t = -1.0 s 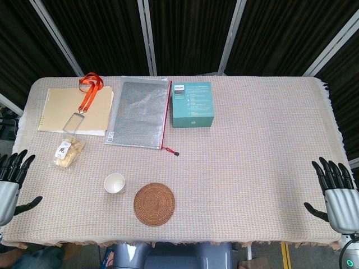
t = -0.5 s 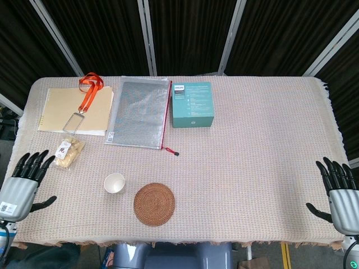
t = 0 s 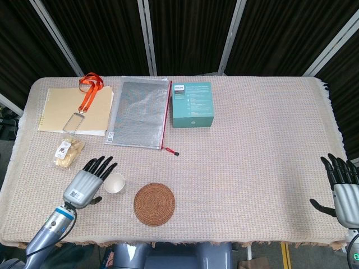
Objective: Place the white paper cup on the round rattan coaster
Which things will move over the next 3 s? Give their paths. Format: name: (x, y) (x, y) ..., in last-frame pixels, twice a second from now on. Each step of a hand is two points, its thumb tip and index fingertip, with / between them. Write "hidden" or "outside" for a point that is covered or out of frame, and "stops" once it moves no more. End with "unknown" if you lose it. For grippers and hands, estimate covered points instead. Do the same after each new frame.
white paper cup: (115, 184) (116, 184) (127, 190) (146, 199) (151, 200) (151, 200) (149, 202)
left robot hand: (101, 198)/(117, 164) (115, 195)/(126, 171) (129, 199)/(137, 181) (146, 209)/(157, 191) (149, 210)/(165, 186) (122, 198)/(136, 163) (86, 186)/(87, 146)

